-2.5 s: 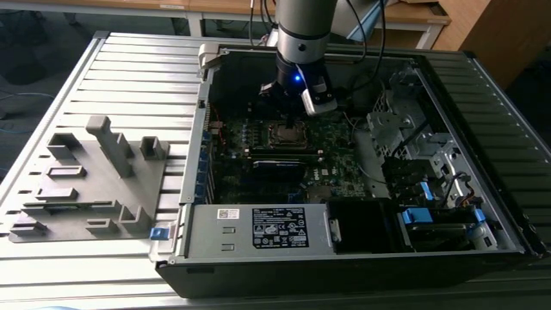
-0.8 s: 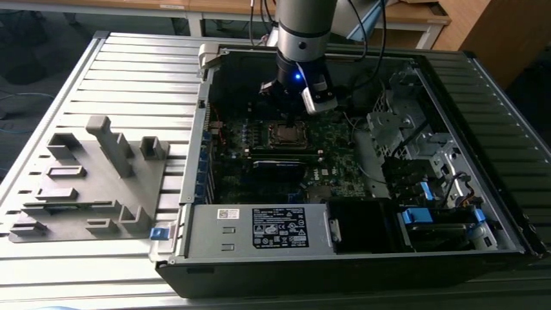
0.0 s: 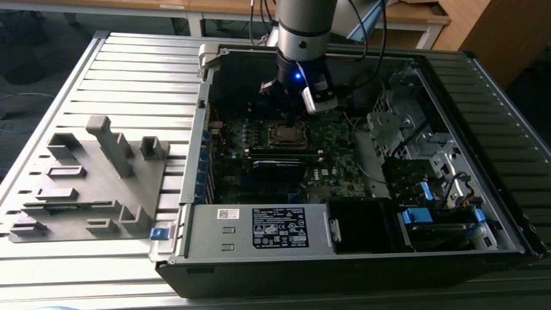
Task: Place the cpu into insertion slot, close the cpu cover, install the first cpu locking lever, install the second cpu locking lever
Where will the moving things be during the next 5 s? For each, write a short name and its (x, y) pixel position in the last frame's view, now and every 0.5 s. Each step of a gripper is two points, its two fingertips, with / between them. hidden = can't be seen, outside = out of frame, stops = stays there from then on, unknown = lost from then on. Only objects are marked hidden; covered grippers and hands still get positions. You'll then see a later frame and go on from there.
gripper: (292, 122)/(292, 122) (292, 121)/(292, 121) (292, 122)/(292, 122) (293, 125)/(293, 125) (293, 127)/(293, 127) (293, 129)/(293, 129) (294, 131)/(293, 131) (294, 132)/(293, 132) stops

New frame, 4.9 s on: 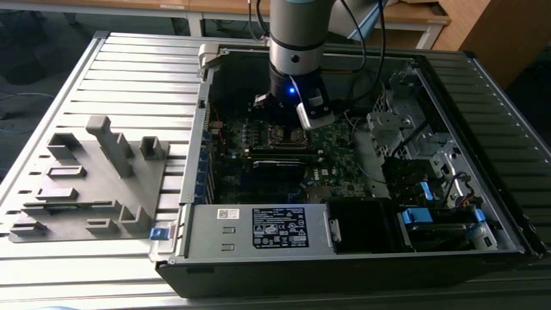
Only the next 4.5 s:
gripper: (290, 134)/(290, 134) (288, 134)/(288, 134) (285, 135)/(285, 135) (285, 135)/(284, 135) (284, 135)/(284, 135) (281, 136)/(281, 136) (280, 139)/(280, 139) stops

